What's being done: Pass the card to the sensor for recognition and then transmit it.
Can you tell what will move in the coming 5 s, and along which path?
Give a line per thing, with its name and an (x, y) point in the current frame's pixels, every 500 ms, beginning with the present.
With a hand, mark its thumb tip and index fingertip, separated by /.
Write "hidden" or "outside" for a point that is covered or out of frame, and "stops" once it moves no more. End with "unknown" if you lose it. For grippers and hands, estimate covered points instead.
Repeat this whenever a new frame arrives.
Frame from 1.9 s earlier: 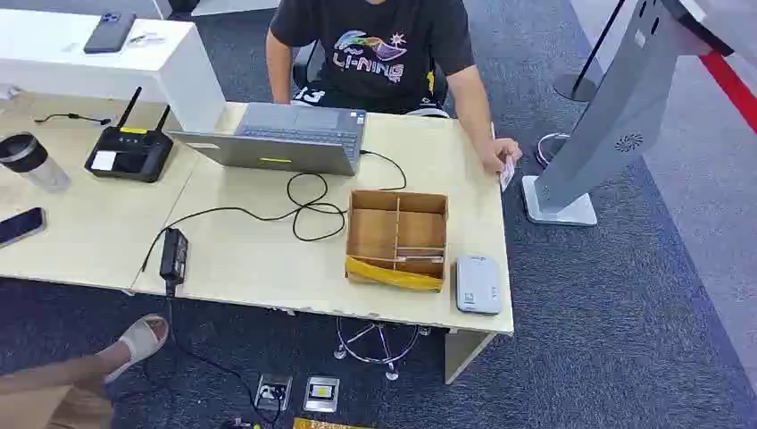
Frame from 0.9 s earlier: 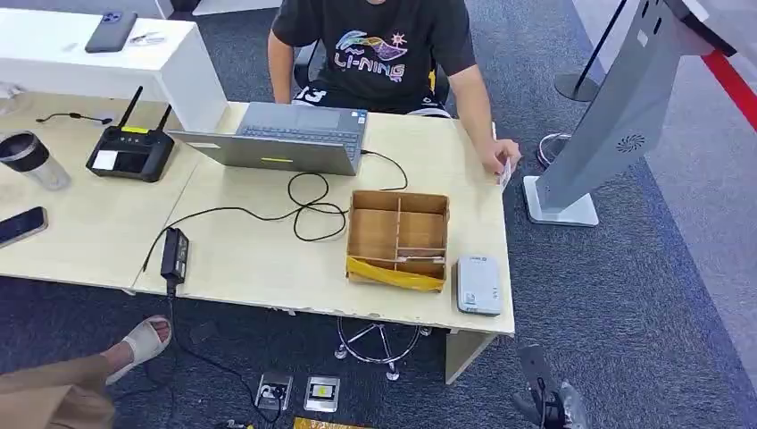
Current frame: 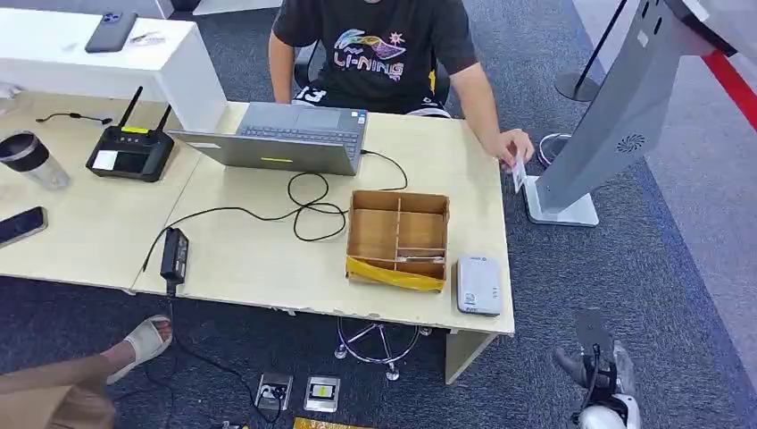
white ID card: (518, 172) (564, 134) (551, 132) (496, 127) (432, 132) (433, 146) (421, 166) (408, 186) (396, 206) (438, 196) (484, 211)
right robot hand: (556, 351)/(617, 341) (589, 294)/(658, 268) (609, 238)/(713, 194) (425, 233)/(481, 143) (328, 261)/(345, 168) (334, 241)/(349, 161) (353, 231)/(373, 156) (372, 221)/(396, 152) (392, 211)/(420, 147) (441, 201)/(448, 181) (482, 217)/(480, 204)
human hand on the right: (512, 162)/(522, 159) (556, 120)/(563, 116) (538, 120)/(546, 115) (480, 116)/(488, 114) (425, 113)/(423, 120) (423, 124)/(423, 133) (409, 148)/(407, 155) (395, 171)/(390, 178) (381, 194)/(374, 200) (426, 187)/(420, 194) (444, 183)/(450, 185)

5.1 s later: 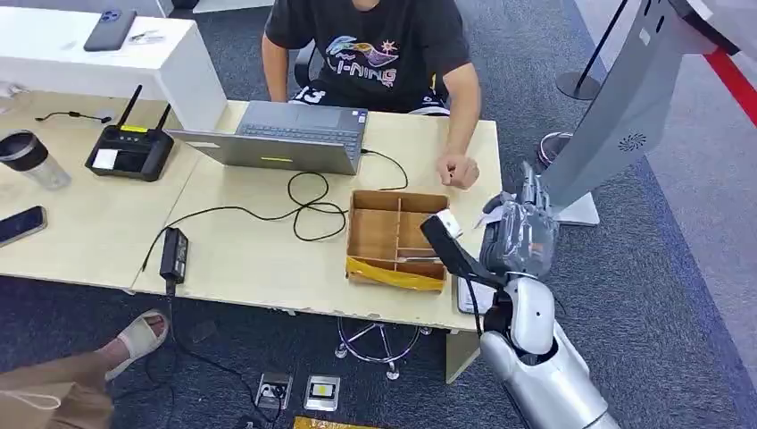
white ID card: (493, 216) (492, 237) (490, 259) (489, 277) (493, 280) (496, 283) (498, 283) (500, 283) (502, 281) (494, 226) (451, 161)
right robot hand: (490, 222)/(486, 209) (485, 244)/(481, 232) (481, 266)/(477, 256) (480, 285)/(475, 276) (487, 289)/(483, 279) (490, 292)/(487, 283) (492, 293)/(488, 284) (494, 293)/(490, 284) (496, 292)/(492, 282) (491, 233)/(485, 218) (451, 168)/(441, 152)
human hand on the right: (446, 182)/(455, 182) (446, 186)/(455, 187) (446, 189)/(454, 191) (446, 192)/(453, 195) (444, 192)/(452, 195) (444, 192)/(452, 194) (444, 192)/(451, 194) (442, 192)/(451, 194) (442, 192)/(451, 194) (444, 147)/(447, 162) (422, 162)/(422, 139)

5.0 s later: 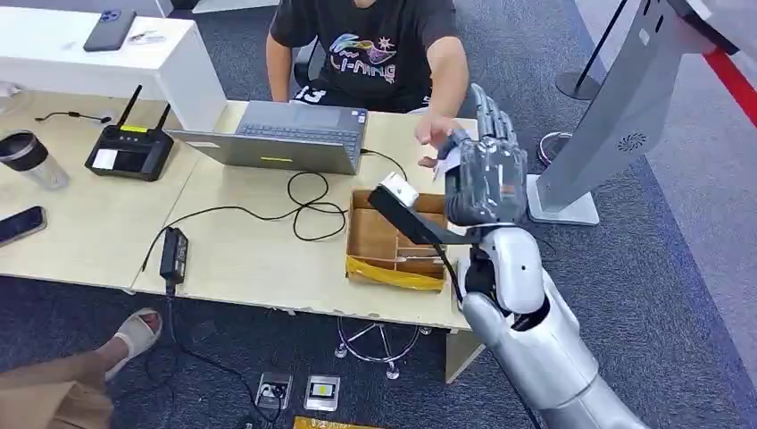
white ID card: (451, 161) hidden hidden (388, 148) (445, 158) hidden (450, 164) stops
right robot hand: (451, 168)/(441, 152) (369, 165)/(361, 154) (349, 173)/(350, 162) (335, 178)/(329, 145) (365, 198)/(366, 119) (404, 216)/(423, 129) (413, 265)/(446, 173) (378, 288)/(392, 212) (396, 284)/(405, 217) (408, 280)/(415, 220) (419, 276)/(426, 222)
human hand on the right: (422, 162)/(422, 139) (374, 162)/(369, 152) (360, 172)/(351, 167) (386, 150)/(395, 139) (455, 144)/(465, 149) (472, 153)/(482, 157) (487, 168)/(496, 172) (486, 169)/(494, 173) stops

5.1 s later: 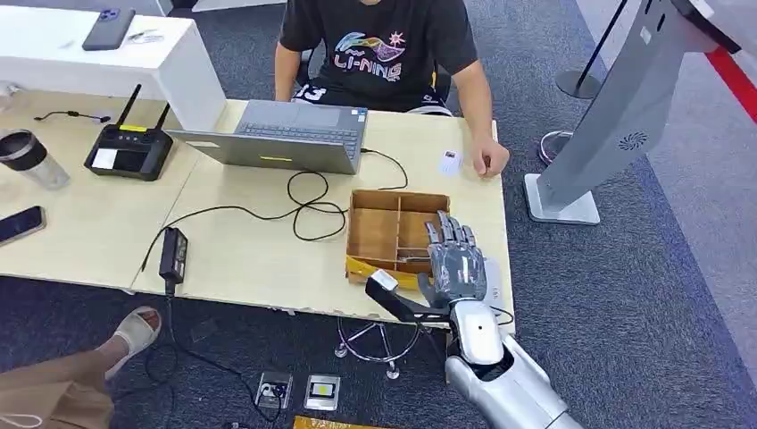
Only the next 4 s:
beige card: (420, 257) (420, 257) (421, 259) (426, 255) (427, 241) (406, 196) hidden hidden hidden
right robot hand: (421, 275)/(428, 223) (423, 265)/(427, 247) (425, 265)/(427, 248) (428, 256)/(430, 240) (429, 232)/(430, 213) (412, 183)/(408, 169) (408, 159)/(408, 133) (419, 159)/(425, 112) (429, 160)/(443, 91)
human hand on the right: (480, 171)/(488, 174) (480, 171)/(488, 174) (480, 172)/(488, 175) (480, 172)/(488, 175) (480, 171)/(488, 174) (480, 165)/(489, 170) (477, 159)/(487, 164) (471, 154)/(482, 160) (466, 150)/(476, 156)

